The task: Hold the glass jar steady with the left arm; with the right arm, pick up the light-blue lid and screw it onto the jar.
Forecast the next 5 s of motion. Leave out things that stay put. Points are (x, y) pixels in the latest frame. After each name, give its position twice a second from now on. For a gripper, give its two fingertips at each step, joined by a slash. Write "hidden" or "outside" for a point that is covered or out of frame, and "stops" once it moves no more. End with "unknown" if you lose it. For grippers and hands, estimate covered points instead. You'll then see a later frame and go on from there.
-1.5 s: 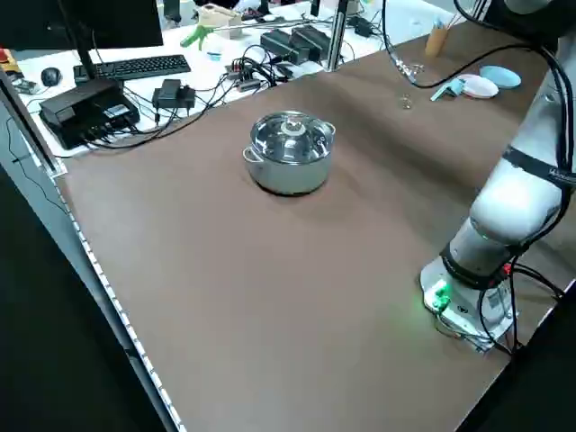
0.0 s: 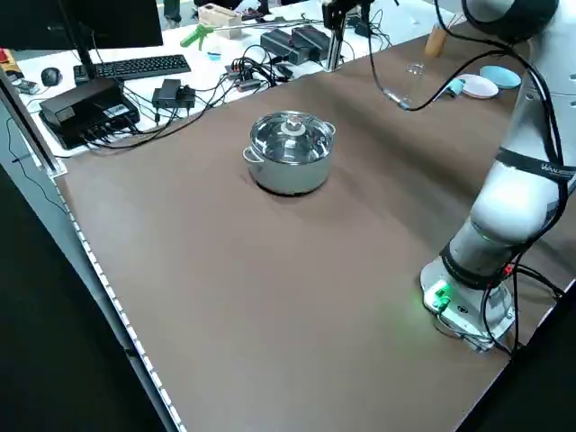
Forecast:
left gripper: (328, 25)/(339, 29) (331, 34)/(347, 41) (334, 43)/(355, 53) (341, 53)/(365, 65) (357, 62)/(381, 76) (371, 71)/(395, 85) (378, 73)/(401, 88) (385, 76)/(407, 91) (392, 76)/(414, 91) (399, 76)/(421, 92) (404, 77)/(424, 91)
right gripper: outside outside outside outside outside (455, 67)/(473, 77) (452, 72)/(470, 82) (449, 77)/(467, 86) (451, 79)/(465, 87) (453, 80)/(463, 87) (456, 72)/(465, 78)

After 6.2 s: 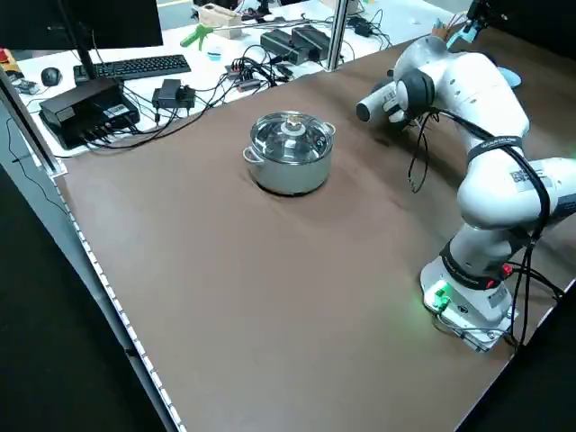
light-blue lid: (464, 35) (461, 27) (457, 24) (452, 23) (449, 27) (447, 33) (445, 41) hidden hidden hidden hidden
right gripper: (464, 30)/(473, 35) (463, 22)/(472, 27) (459, 19)/(467, 23) (453, 17)/(460, 22) (450, 21)/(457, 27) (449, 28)/(455, 34) (446, 36)/(454, 43) (439, 44)/(446, 50) (431, 51)/(439, 57) (427, 56)/(435, 61) (425, 59)/(433, 64)

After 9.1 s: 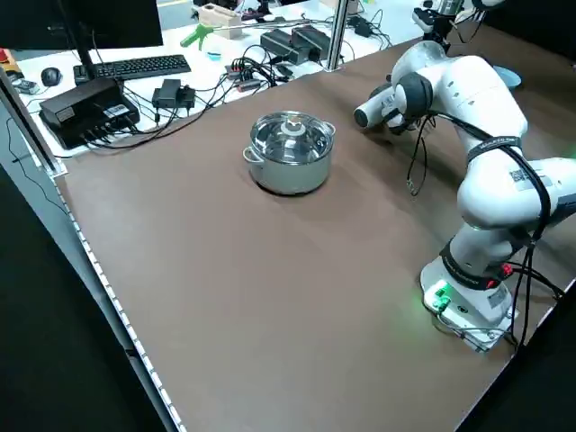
right gripper: (423, 61)/(431, 67) (422, 63)/(430, 68) (421, 65)/(429, 70) (420, 66)/(428, 71) (420, 66)/(428, 71) (420, 65)/(428, 70) (420, 64)/(428, 70) (421, 61)/(431, 67) (422, 57)/(436, 63) (423, 52)/(440, 59) (427, 49)/(438, 57)

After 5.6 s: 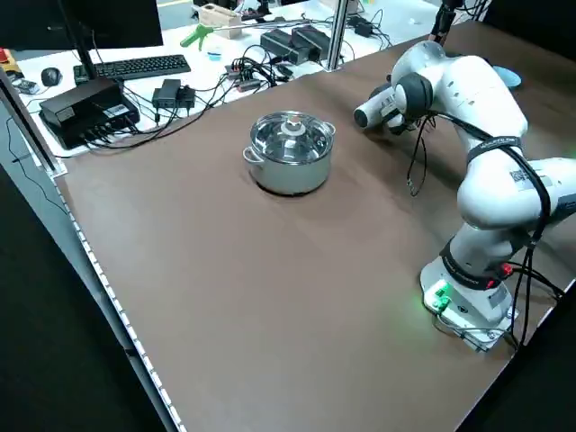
right gripper: (432, 45)/(433, 55) (434, 48)/(427, 58) (434, 50)/(424, 60) (434, 51)/(423, 61) (433, 53)/(423, 63) (433, 54)/(422, 64) (431, 55)/(423, 64) (430, 57)/(424, 65) (429, 58)/(426, 65) (426, 58)/(429, 64) (424, 58)/(433, 64)

